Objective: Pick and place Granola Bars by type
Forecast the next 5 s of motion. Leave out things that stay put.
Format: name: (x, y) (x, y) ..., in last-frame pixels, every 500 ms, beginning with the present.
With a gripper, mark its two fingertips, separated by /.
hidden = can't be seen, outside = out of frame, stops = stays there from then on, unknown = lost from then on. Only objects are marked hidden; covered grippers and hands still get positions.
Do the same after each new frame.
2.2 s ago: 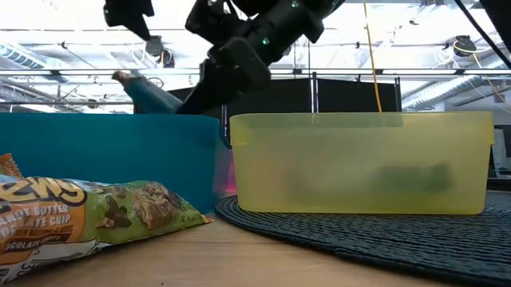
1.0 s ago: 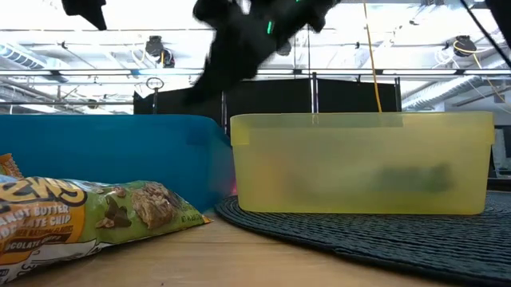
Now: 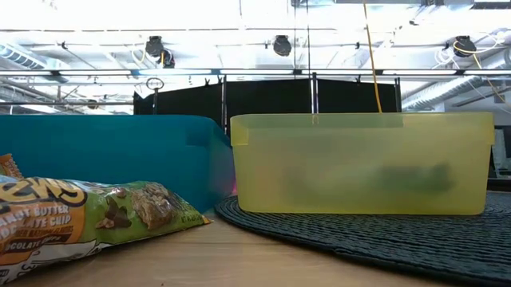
blue granola bar: (40, 198) (40, 198) (40, 198) (40, 198) (40, 198) (40, 198) (40, 198) (40, 198) (40, 198) (40, 198) (36, 186)
robot's left gripper: outside outside outside outside (122, 112)/(122, 111) (132, 160)/(132, 160) (116, 146)/(122, 137) (46, 36)/outside outside outside/(16, 157) outside

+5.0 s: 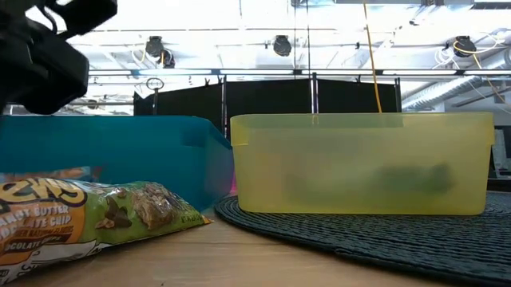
green Chewy granola bar: (86, 220) (86, 220) (86, 220) (86, 220) (86, 220) (86, 220) (86, 220) (86, 220) (92, 200) (101, 170) (109, 149)
blue granola bar: (36, 186) (67, 128) (100, 88) (134, 113) hidden hidden hidden hidden hidden hidden hidden
robot's left gripper: outside outside (116, 101)/(116, 100) (127, 139)/(127, 138) (116, 167)/(111, 164) (128, 83)/(137, 65) (118, 2)/outside outside outside outside outside
robot's right gripper: outside outside outside outside outside outside (189, 57)/(173, 84) (135, 171)/(125, 159) (122, 218)/(118, 208) (138, 93)/(138, 93) (163, 11)/(163, 11)

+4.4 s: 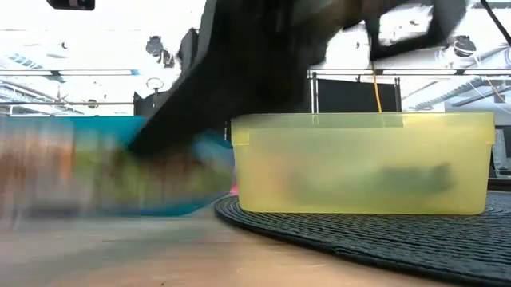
green Chewy granola bar: (100, 174) (107, 153) (115, 133) (121, 116) hidden hidden hidden hidden hidden hidden hidden
robot's left gripper: outside outside outside outside outside outside outside (77, 3)/outside (83, 16)/outside (100, 10)/outside (105, 10)/outside
robot's right gripper: (133, 165)/(133, 165) outside (143, 95)/(143, 95) (135, 119)/(135, 121) (145, 10)/(149, 26) outside outside outside outside outside outside

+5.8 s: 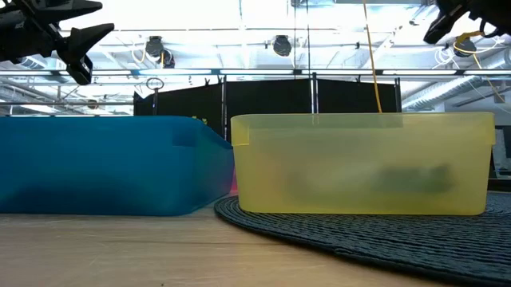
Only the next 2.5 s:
robot's left gripper: (112, 23)/(100, 4) outside outside (123, 59)/(123, 45) (120, 74)/(123, 62) (120, 74)/(123, 62)
robot's right gripper: outside outside outside (404, 46)/(405, 57) stops

